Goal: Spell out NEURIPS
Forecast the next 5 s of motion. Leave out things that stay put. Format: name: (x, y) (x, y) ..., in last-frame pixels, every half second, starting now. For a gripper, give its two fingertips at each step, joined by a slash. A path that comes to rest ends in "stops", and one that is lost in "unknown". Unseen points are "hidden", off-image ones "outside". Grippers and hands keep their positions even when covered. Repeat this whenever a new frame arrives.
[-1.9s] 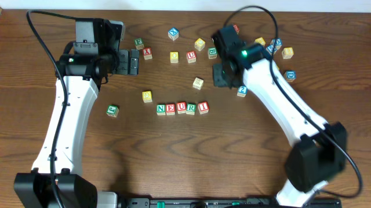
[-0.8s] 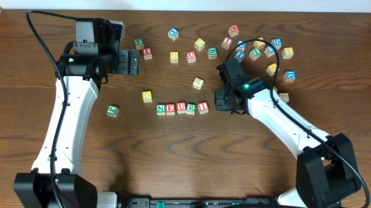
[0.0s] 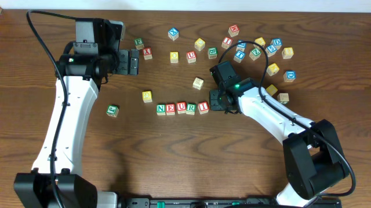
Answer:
robot's right gripper: (215, 102)/(223, 102) (215, 102)/(222, 101) (216, 103)/(223, 103) (217, 106)/(225, 106) (215, 110)/(224, 109) (216, 107)/(224, 107) (221, 114)/(226, 114) (215, 118)/(215, 118) (215, 121)/(215, 121) (217, 122)/(217, 122) (218, 121)/(218, 121)

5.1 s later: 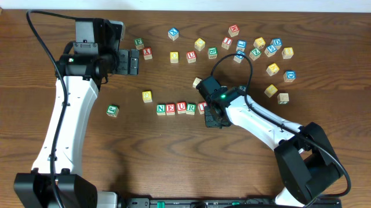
robot's right gripper: (219, 120)/(219, 120) (219, 120)/(219, 120) (219, 122)/(219, 122) (219, 120)/(219, 120) (222, 118)/(222, 118) (224, 115)/(224, 115) (223, 112)/(223, 112) (226, 109)/(226, 109) (225, 106)/(225, 106) (224, 103)/(224, 103) (222, 100)/(222, 100)

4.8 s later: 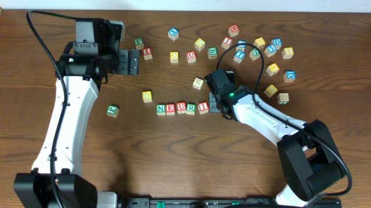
robot's right gripper: (222, 101)/(222, 101) (220, 100)/(220, 100) (219, 100)/(219, 100) (223, 92)/(223, 92) (216, 89)/(216, 89) (213, 93)/(213, 93) (210, 95)/(210, 95) (210, 94)/(210, 94) (210, 93)/(210, 93) (210, 94)/(211, 94) (211, 96)/(211, 96)

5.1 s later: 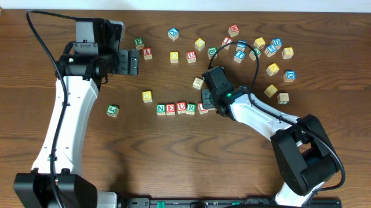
robot's right gripper: (211, 96)/(211, 96) (210, 98)/(210, 98) (209, 95)/(209, 95) (222, 95)/(222, 95) (222, 101)/(222, 101) (215, 102)/(215, 102) (211, 103)/(211, 103) (222, 101)/(222, 101) (225, 71)/(229, 71) (245, 65)/(255, 65) (250, 65)/(264, 65)

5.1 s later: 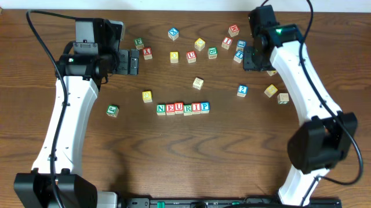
robot's right gripper: (250, 64)/(264, 64) (247, 65)/(261, 65) (247, 66)/(262, 68) (259, 72)/(272, 76) (266, 66)/(278, 74) (260, 80)/(271, 88) (264, 79)/(274, 88) (268, 86)/(278, 94) (268, 85)/(276, 93) (267, 82)/(275, 90) (267, 82)/(274, 89)

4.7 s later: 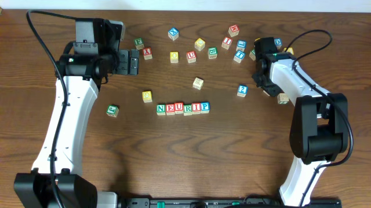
yellow letter block: (270, 90) (269, 89) (266, 88) (263, 85) (261, 83) (261, 83) (261, 83) (259, 83) (259, 83) (259, 83) hidden
robot's right gripper: (267, 82)/(275, 89) (267, 82)/(274, 88) (265, 82)/(272, 87) (259, 79)/(267, 82) (257, 77)/(266, 80) (258, 76)/(267, 79) (258, 76)/(267, 79) (256, 78)/(264, 81) (258, 79)/(262, 80) (258, 79)/(263, 81) (266, 66)/(271, 68)

